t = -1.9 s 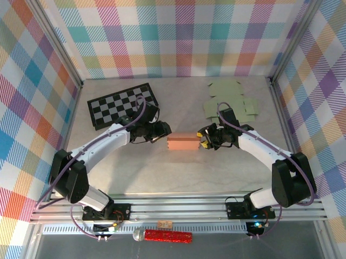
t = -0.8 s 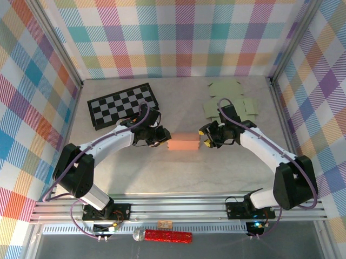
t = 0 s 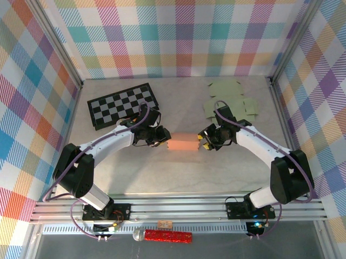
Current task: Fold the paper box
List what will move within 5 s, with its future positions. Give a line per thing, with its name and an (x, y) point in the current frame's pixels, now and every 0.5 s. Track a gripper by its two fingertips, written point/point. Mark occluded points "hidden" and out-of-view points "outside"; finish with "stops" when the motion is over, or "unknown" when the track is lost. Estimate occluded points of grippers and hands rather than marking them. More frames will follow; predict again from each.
pink paper box: (183, 141) (184, 142) (183, 141) (179, 142) (163, 145) (146, 150) (138, 151) (130, 151) (126, 151) stops
robot's left gripper: (165, 141)/(169, 139) (165, 141)/(169, 139) (165, 141)/(169, 139) (161, 143)/(167, 140) (143, 126)/(149, 122) (140, 131)/(146, 126) (136, 139)/(143, 136) (126, 148)/(133, 144) (122, 156)/(130, 153) (137, 147)/(144, 143) (173, 137)/(179, 133)
robot's right gripper: (200, 139)/(204, 145) (198, 130)/(204, 145) (195, 129)/(197, 145) (190, 134)/(193, 144) (166, 136)/(170, 143) (161, 142)/(171, 150) (154, 144)/(163, 149) (142, 148)/(148, 152) (132, 147)/(140, 151) (189, 108)/(195, 115) (230, 102)/(234, 111)

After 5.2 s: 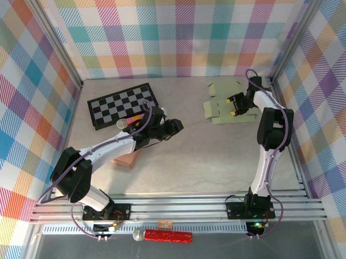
green paper box blank: (230, 103) (217, 114) (201, 136) (201, 135) (201, 135) (201, 133) (202, 127) (204, 125) (203, 121) (203, 118) (208, 116)
robot's left gripper: (177, 131)/(183, 127) (173, 131)/(179, 127) (160, 151)/(165, 145) (170, 150)/(173, 143) (172, 144)/(174, 139) (174, 138)/(174, 138) (175, 134)/(175, 133) (178, 130)/(178, 130) (179, 129)/(179, 129) (181, 135)/(181, 127) (167, 129)/(177, 123)
robot's right gripper: (228, 103)/(231, 112) (209, 120)/(213, 129) (189, 139)/(194, 147) (197, 131)/(203, 139) (202, 133)/(207, 142) (202, 135)/(208, 144) (198, 145)/(204, 157) (200, 134)/(202, 147) (201, 135)/(202, 141) (204, 131)/(204, 132) (210, 107)/(210, 107)

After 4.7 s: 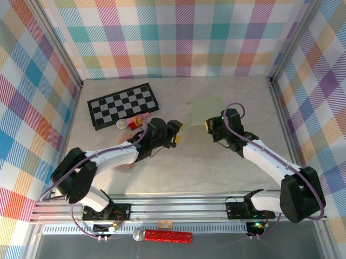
green paper box blank: (205, 113) (209, 118) (209, 125) (204, 132) (204, 133) (204, 134) (207, 135) (207, 135) (201, 135) (200, 137) (198, 137)
robot's left gripper: (179, 136)/(182, 126) (159, 131)/(170, 126) (158, 125)/(168, 121) (170, 129)/(181, 129) (169, 131)/(177, 133) (175, 133)/(175, 133) (177, 134)/(177, 134) (172, 129)/(180, 131) (161, 127)/(169, 124) (159, 135)/(165, 133) (163, 139)/(169, 139)
robot's right gripper: (207, 123)/(207, 123) (212, 102)/(212, 102) (212, 105)/(212, 106) (204, 109)/(204, 110) (203, 109)/(203, 109) (202, 110)/(202, 111) (202, 110)/(203, 112) (203, 112)/(203, 113) (197, 113)/(197, 113) (192, 116)/(192, 117) (190, 118)/(190, 118)

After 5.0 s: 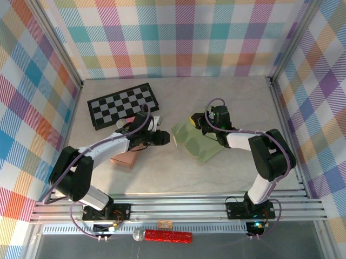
green paper box blank: (198, 137) (198, 136) (199, 135) (199, 135) (198, 136) (197, 137) (197, 138) (196, 137) (194, 139) (194, 133) (191, 128)
robot's left gripper: (163, 139)/(169, 139) (165, 139)/(171, 140) (170, 135)/(175, 136) (173, 137)/(178, 138) (176, 137)/(181, 138) (175, 138)/(181, 139) (175, 140)/(180, 140) (176, 138)/(177, 138) (174, 134)/(174, 134) (172, 128)/(172, 127) (171, 129)/(172, 129)
robot's right gripper: (190, 118)/(190, 118) (189, 117)/(189, 118) (189, 117)/(189, 118) (189, 118)/(189, 118) (187, 120)/(187, 120) (186, 121)/(186, 121) (185, 122)/(185, 122) (185, 121)/(185, 121) (186, 115)/(189, 125) (211, 99)/(218, 108) (213, 101)/(220, 108)

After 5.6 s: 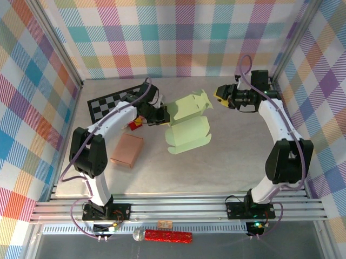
robot's right gripper: (214, 95)/(218, 100) (210, 92)/(211, 97) (206, 95)/(207, 99) (201, 97)/(202, 100) (200, 101)/(201, 104) (195, 104)/(198, 105) (195, 107)/(199, 108) (193, 106)/(199, 106) (193, 108)/(198, 106) (199, 108)/(199, 108) (199, 109)/(201, 109)

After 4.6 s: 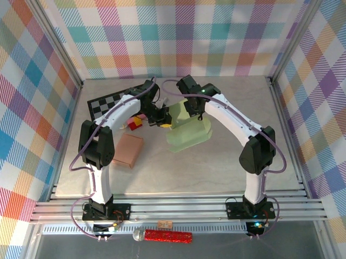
green paper box blank: (188, 125) (190, 127) (190, 128) (191, 128) (192, 128) (193, 128) (193, 129) (193, 133) (190, 142) (188, 148) (188, 148)
robot's left gripper: (171, 126)/(171, 126) (172, 126)/(172, 126) (173, 126)/(173, 126) (173, 126)/(173, 126) (173, 126)/(174, 126) (174, 126)/(175, 126) (175, 127)/(175, 127) (175, 128)/(176, 128) (175, 144)/(176, 144) (175, 141)/(177, 141) (174, 141)/(177, 140)
robot's right gripper: (198, 107)/(200, 107) (201, 109)/(201, 109) (200, 111)/(204, 110) (203, 110)/(204, 110) (200, 106)/(207, 103) (202, 104)/(203, 104) (202, 107)/(209, 104) (205, 114)/(206, 113) (206, 135)/(207, 135) stops

